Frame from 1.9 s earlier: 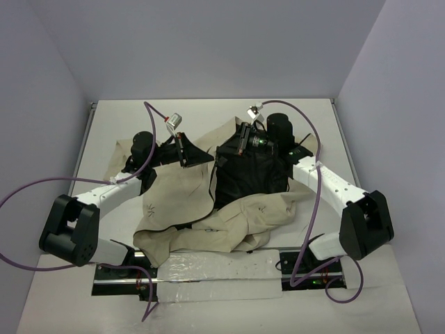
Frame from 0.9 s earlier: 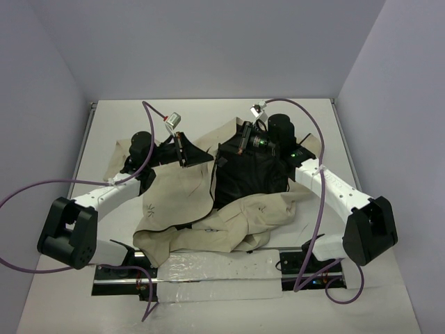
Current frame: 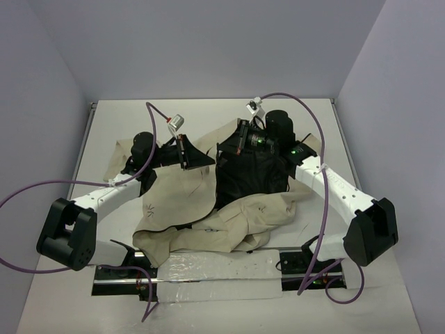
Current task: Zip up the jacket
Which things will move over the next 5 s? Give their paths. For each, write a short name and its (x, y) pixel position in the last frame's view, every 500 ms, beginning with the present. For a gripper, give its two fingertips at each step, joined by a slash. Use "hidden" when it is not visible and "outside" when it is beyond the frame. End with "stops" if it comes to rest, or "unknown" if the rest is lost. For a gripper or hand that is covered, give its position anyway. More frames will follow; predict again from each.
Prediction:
robot's right gripper: (218, 147)/(218, 147) (220, 148)/(220, 148) (223, 148)/(223, 148) (224, 151)/(224, 151) (223, 149)/(223, 149) (221, 146)/(221, 146) (218, 145)/(230, 147) (223, 162)/(234, 165) (216, 163)/(221, 166) stops

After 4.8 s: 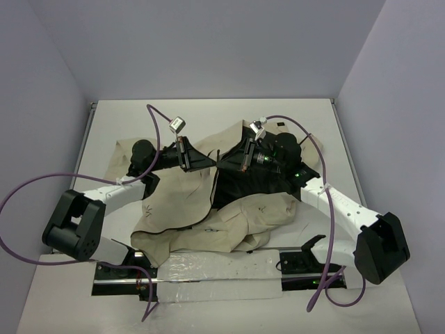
robot's left gripper: (216, 162)/(216, 162) (216, 164)/(214, 161) (219, 166)/(217, 164) (218, 164)/(218, 164) (218, 162)/(218, 162) (218, 162)/(218, 162) (219, 161)/(219, 161) (216, 156)/(216, 156) (202, 144)/(202, 144) (199, 146)/(199, 146) (198, 147)/(198, 147)
robot's right gripper: (217, 165)/(217, 165) (218, 164)/(218, 164) (218, 163)/(218, 163) (219, 162)/(219, 162) (218, 160)/(228, 164) (271, 142)/(286, 150) (289, 149)/(307, 157) (288, 151)/(288, 151) (250, 207)/(268, 208) (225, 183)/(242, 177) (226, 192)/(238, 186)

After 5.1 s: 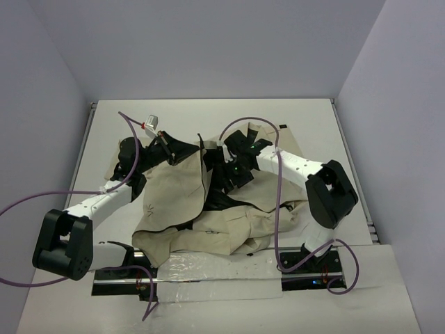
robot's right gripper: (225, 193)/(237, 187) (222, 192)/(230, 188) (226, 197)/(237, 189) (228, 199)/(235, 186) (222, 189)/(231, 178) (224, 192)/(233, 182) (229, 186)/(231, 184) (240, 168)/(241, 167) (242, 157)/(242, 157) (221, 153)/(221, 153) (216, 155)/(216, 155)

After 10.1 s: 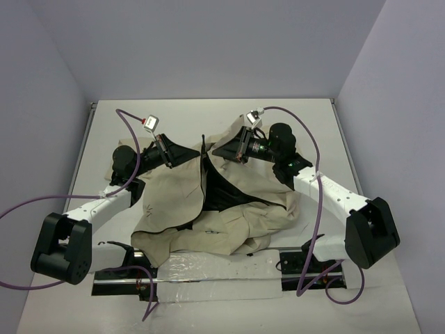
robot's left gripper: (199, 152)/(199, 152) (199, 152)/(199, 152) (199, 152)/(199, 152) (198, 153)/(198, 153) (198, 153)/(198, 153) (199, 152)/(199, 152) (200, 151)/(200, 151) (201, 152)/(201, 152) (190, 146)/(198, 144) (195, 127)/(201, 126) (200, 126)/(201, 127)
robot's right gripper: (213, 152)/(213, 152) (212, 152)/(212, 152) (210, 151)/(210, 151) (209, 149)/(209, 149) (209, 147)/(209, 147) (209, 142)/(209, 142) (210, 141)/(210, 141) stops

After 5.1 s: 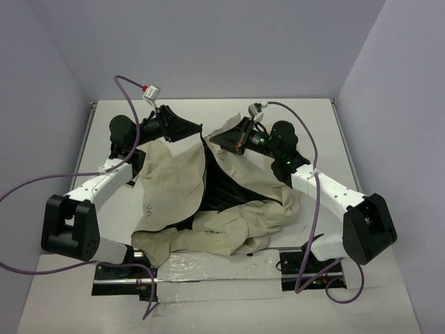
beige jacket with black lining: (210, 186) (210, 186) (210, 186) (210, 186) (210, 184) (211, 182) (214, 172) (222, 162) stops
robot's left gripper: (201, 126)/(201, 127) (203, 127)/(201, 128) (202, 128)/(202, 128) (201, 131)/(201, 131) (198, 132)/(198, 132) (195, 129)/(195, 129) (195, 136)/(195, 136) (204, 170)/(204, 170) (199, 206)/(199, 206) (191, 224)/(191, 224) (187, 224)/(187, 224)
robot's right gripper: (210, 138)/(210, 138) (210, 137)/(210, 137) (209, 137)/(209, 137) (208, 137)/(208, 137) (205, 126)/(205, 126) (198, 104)/(198, 104) (219, 60)/(219, 60) (243, 28)/(243, 28) (253, 37)/(253, 37) (254, 38)/(254, 38) (254, 40)/(254, 40)

